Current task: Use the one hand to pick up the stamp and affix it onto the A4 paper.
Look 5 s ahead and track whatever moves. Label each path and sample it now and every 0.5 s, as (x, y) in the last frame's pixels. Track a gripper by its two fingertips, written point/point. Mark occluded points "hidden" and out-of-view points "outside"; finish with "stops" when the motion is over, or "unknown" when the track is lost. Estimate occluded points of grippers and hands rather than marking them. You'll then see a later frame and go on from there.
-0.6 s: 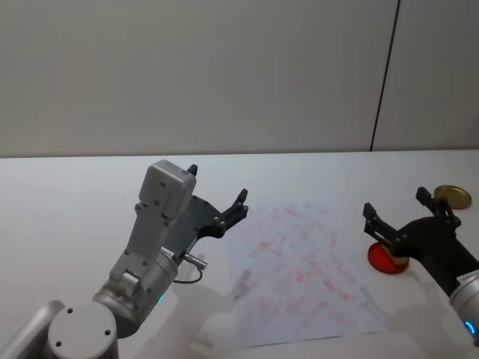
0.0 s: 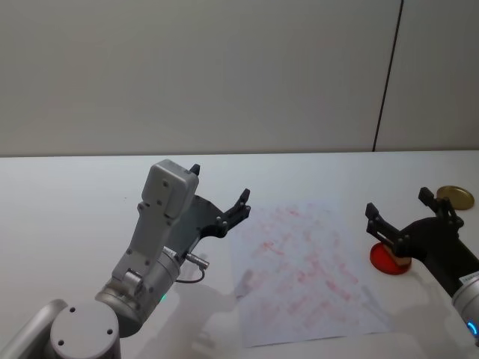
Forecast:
wooden block stamp: (397, 249) (397, 249) (397, 249) (397, 249) (397, 249) (394, 249) (390, 248) (367, 240) (334, 248) (317, 269) (315, 284)
robot's right gripper: (367, 208)/(416, 192) (374, 214)/(421, 200) (381, 228)/(426, 215) (378, 239)/(420, 226) (369, 248)/(411, 235) (371, 249)/(396, 240) (379, 244)/(388, 241) (357, 232)/(367, 227) (317, 242)/(325, 237) (301, 268)/(309, 262) (300, 283)/(308, 277)

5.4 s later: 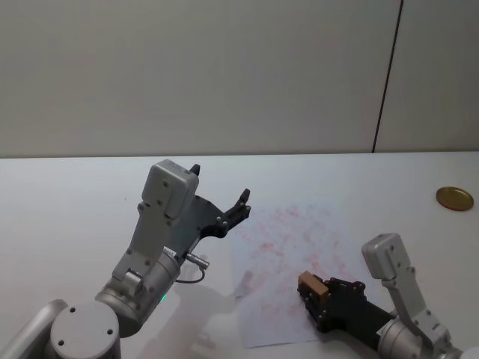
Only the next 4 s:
wooden block stamp: (313, 290) (316, 282) (326, 258) (368, 230) (395, 228) (398, 242) (394, 248) stops
robot's right gripper: (299, 290)/(308, 284) (299, 291)/(307, 284) (313, 254)/(322, 249) (357, 223)/(367, 219) (384, 224)/(394, 220) (385, 236)/(394, 232) (380, 242)/(389, 239) (373, 245)/(389, 238) (362, 241)/(396, 227)

